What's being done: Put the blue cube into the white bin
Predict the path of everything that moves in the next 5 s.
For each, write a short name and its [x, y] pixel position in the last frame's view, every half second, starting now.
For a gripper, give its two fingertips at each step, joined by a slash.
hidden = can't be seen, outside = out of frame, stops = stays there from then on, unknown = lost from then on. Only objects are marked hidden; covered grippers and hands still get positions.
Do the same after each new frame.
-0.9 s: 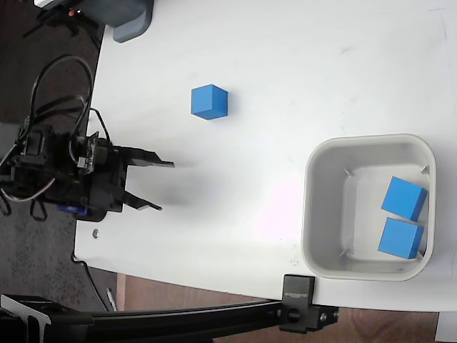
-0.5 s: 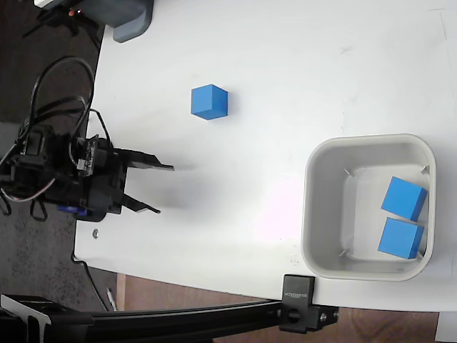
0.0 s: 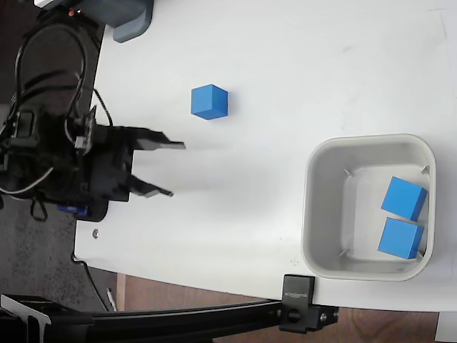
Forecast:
blue cube: [209, 101] [209, 101] [209, 101] [209, 101] [209, 101] [209, 101] [209, 101] [209, 103] [217, 132] [270, 154] [334, 171]
black robot gripper: [184, 146]/[172, 194] [206, 74]/[198, 118] [210, 68]/[205, 110] [213, 74]/[207, 116] [214, 79]/[208, 120] [215, 80]/[210, 120] [217, 81]/[212, 119] [217, 88]/[215, 119] [228, 113]/[224, 155] [224, 132]/[217, 180] [214, 149]/[205, 201]

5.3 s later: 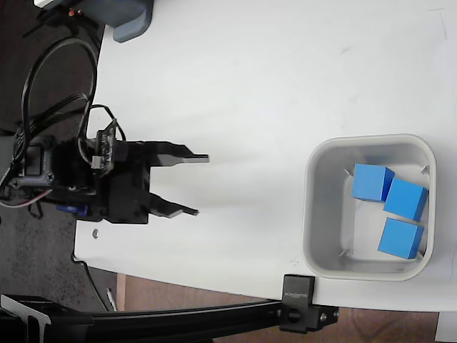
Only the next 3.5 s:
black robot gripper: [208, 159]/[198, 213] [171, 158]/[161, 205] stops

